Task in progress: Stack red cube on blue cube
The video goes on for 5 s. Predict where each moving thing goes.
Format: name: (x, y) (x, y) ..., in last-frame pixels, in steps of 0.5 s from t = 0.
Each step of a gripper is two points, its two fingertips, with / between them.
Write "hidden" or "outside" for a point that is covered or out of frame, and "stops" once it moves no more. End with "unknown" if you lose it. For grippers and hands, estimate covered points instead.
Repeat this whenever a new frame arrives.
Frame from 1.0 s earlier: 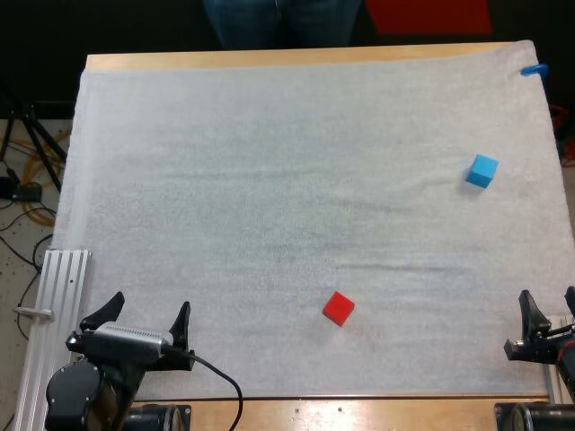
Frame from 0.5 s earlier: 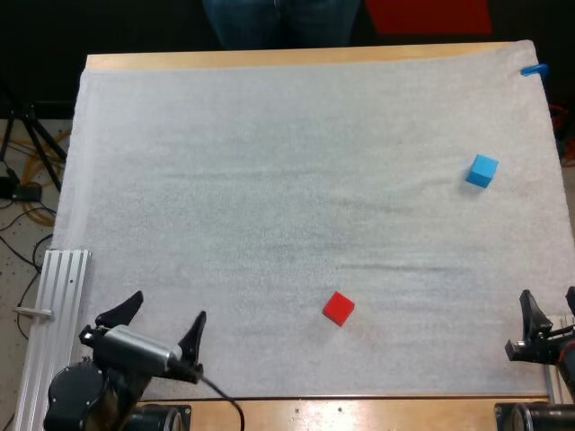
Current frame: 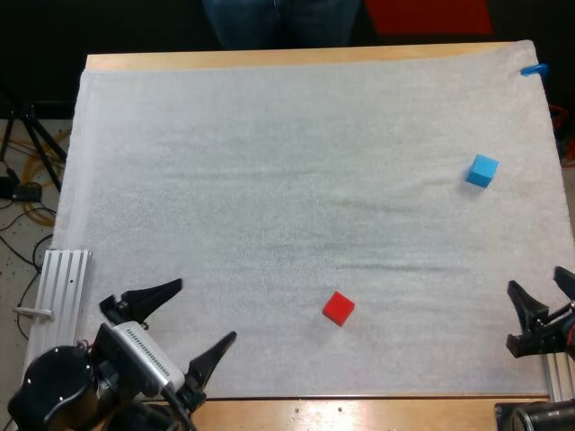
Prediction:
red cube: (339, 308) (339, 308) (339, 308) (339, 308) (339, 308) hidden hidden hidden hidden hidden (491, 157)
robot's left gripper: (205, 333)/(197, 290) (228, 340)/(231, 298) (228, 340)/(232, 298) (224, 349)/(232, 305) (224, 349)/(232, 305) (223, 353)/(232, 308) (223, 353)/(232, 308) (223, 353)/(232, 308) (223, 352)/(232, 307) (226, 345)/(232, 301) (226, 345)/(232, 301)
robot's right gripper: (543, 295)/(537, 265) (504, 286)/(491, 257) (436, 283)/(408, 261) (365, 311)/(329, 301) (358, 317)/(323, 307) (356, 302)/(323, 288) (355, 314)/(323, 299) (355, 296)/(333, 286) (405, 208)/(385, 192) (489, 166)/(476, 145) (498, 162)/(488, 141)

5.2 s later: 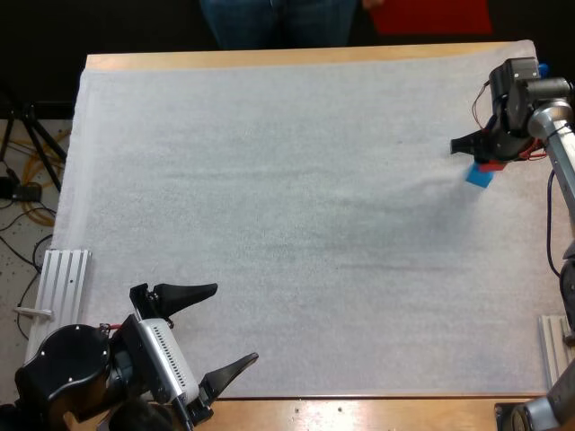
robot's left gripper: (226, 345)/(232, 301) (227, 344)/(232, 301) (226, 344)/(232, 301) (197, 299)/(195, 256) (148, 230)/(126, 182) (146, 243)/(123, 196) (147, 297)/(120, 267) (167, 346)/(147, 312) (168, 335)/(150, 298) (175, 329)/(156, 289) (175, 329)/(156, 289)
robot's right gripper: (499, 166)/(490, 145) (493, 170)/(484, 150) (497, 166)/(484, 134) (527, 120)/(517, 79) (545, 143)/(536, 101) (572, 217)/(565, 176) outside outside (566, 307)/(569, 281) (555, 310)/(556, 282) (555, 310)/(556, 282)

